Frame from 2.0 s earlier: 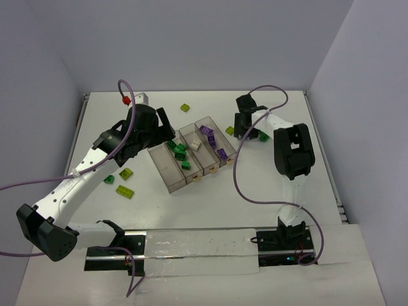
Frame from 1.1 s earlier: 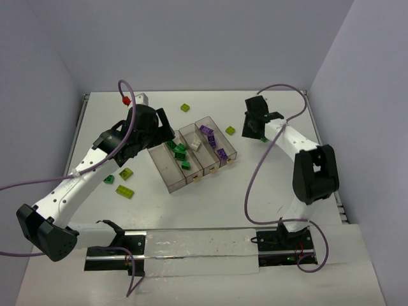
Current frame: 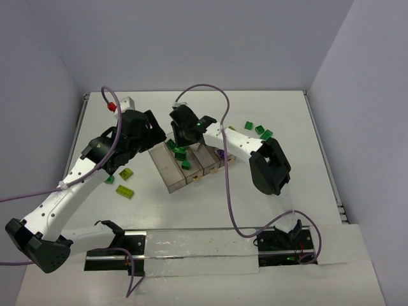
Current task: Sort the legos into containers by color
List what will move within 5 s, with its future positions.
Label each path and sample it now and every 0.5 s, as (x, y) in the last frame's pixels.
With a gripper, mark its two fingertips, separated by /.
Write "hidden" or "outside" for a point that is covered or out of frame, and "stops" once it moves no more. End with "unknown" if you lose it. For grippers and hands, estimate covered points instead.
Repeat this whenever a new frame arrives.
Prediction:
robot's right gripper: (178, 144)/(182, 143) (171, 141)/(184, 138) (233, 120)/(247, 123) (263, 134)/(275, 140) (261, 134)/(273, 139) (260, 137)/(271, 141) (261, 135)/(271, 139) (263, 137)/(269, 140) (265, 143)/(271, 145) (215, 141)/(222, 141) (184, 155)/(190, 152)

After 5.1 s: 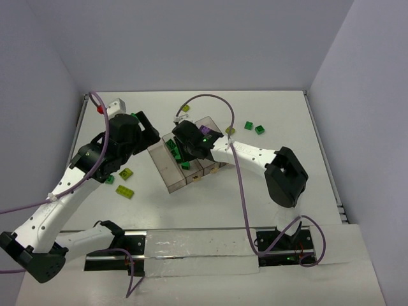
small green brick: (259, 129) (259, 129) (259, 129) (259, 129) (259, 129) (259, 129) (260, 130) (260, 130) hidden hidden (188, 172)
robot's right gripper: (184, 156)/(190, 154) (183, 162)/(199, 156) (215, 133)/(230, 132) (250, 126)/(264, 129) (253, 129)/(270, 131) (254, 132)/(269, 131) (257, 131)/(264, 130) (257, 127)/(264, 127) (204, 142)/(212, 140) (183, 164)/(192, 160) (190, 147)/(207, 143)

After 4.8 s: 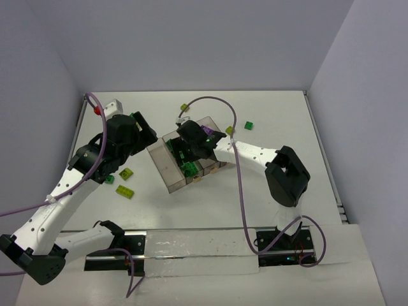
small green brick: (249, 126) (249, 126) (249, 126) (249, 126) (250, 125) hidden hidden hidden (181, 161) stops
robot's left gripper: (135, 143)/(154, 132) (134, 143)/(155, 132) (135, 144)/(155, 132) (135, 144)/(156, 133) (124, 138)/(144, 126) (114, 132)/(131, 120) (119, 125)/(134, 114) (126, 127)/(140, 116) (126, 123)/(137, 112) (130, 121)/(141, 113) (131, 120)/(138, 116)
robot's right gripper: (178, 161)/(195, 155) (220, 128)/(238, 129) (242, 122)/(257, 127) (243, 123)/(254, 127) (247, 127)/(253, 129) (225, 117)/(232, 119) (185, 147)/(192, 146) (178, 157)/(194, 153) (177, 153)/(195, 148) (181, 158)/(198, 154) (180, 158)/(198, 154)

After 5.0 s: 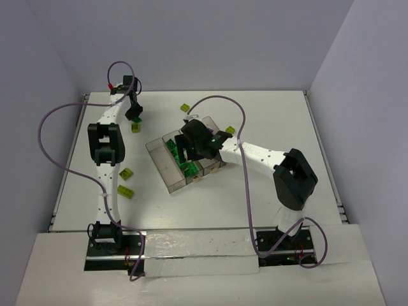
long green brick: (135, 118) (134, 106) (151, 118) (171, 133) (181, 144) stops
robot's left gripper: (132, 120)/(137, 117) (133, 111)/(137, 107) (134, 96)/(140, 92) (170, 133)/(175, 130) (178, 144)/(184, 141) (169, 148)/(186, 139) (120, 167)/(136, 154) (103, 187)/(114, 171) (101, 186)/(108, 170) (103, 182)/(108, 170) (104, 179)/(107, 173)
robot's right gripper: (180, 158)/(198, 154) (185, 159)/(202, 155) (194, 161)/(213, 159) (208, 154)/(228, 154) (214, 160)/(233, 160) (214, 160)/(234, 159) (205, 158)/(224, 157) (203, 162)/(221, 161) (203, 164)/(222, 162) (201, 167)/(220, 165) (200, 166)/(218, 163)

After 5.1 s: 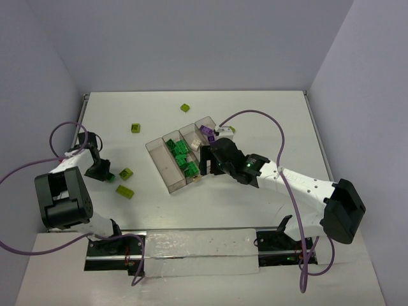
small green brick: (110, 177) (106, 156) (150, 142) (178, 143) (187, 154) (189, 157) stops
long lime brick: (125, 191) (125, 191) (125, 191) (125, 191) (125, 191) (125, 191) (125, 191) (124, 191) (120, 186) (135, 172) (157, 156)
robot's left gripper: (104, 179)/(107, 172) (100, 159)/(103, 152) (145, 133)/(150, 127) (174, 142)/(180, 138) (177, 149)/(192, 140) (144, 148)/(159, 136) (112, 185)/(124, 169) (119, 198)/(128, 183) (122, 194)/(126, 188) (122, 155)/(127, 149) (155, 147)/(162, 142)
robot's right gripper: (200, 166)/(218, 164) (200, 166)/(219, 164) (205, 163)/(224, 161) (212, 161)/(232, 161) (213, 162)/(232, 161) (213, 163)/(232, 162) (210, 164)/(229, 162) stops

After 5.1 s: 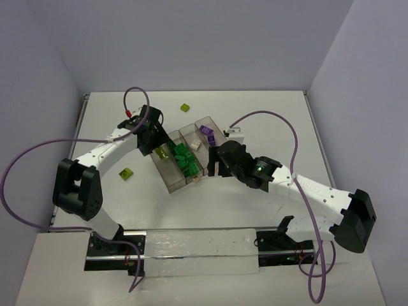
small lime brick: (126, 173) (126, 173) (126, 173) (127, 174) (129, 175) (129, 176) (131, 175) (132, 174) (137, 171) (139, 168) (152, 152)
robot's left gripper: (152, 151)/(166, 142) (130, 152)/(147, 138) (113, 174)/(129, 159) (119, 172)/(135, 161) (123, 176)/(140, 164) (126, 181)/(140, 170) (127, 181)/(144, 170) (124, 176)/(141, 167) (134, 174)/(144, 168) (133, 170)/(139, 167) (150, 147)/(156, 144)

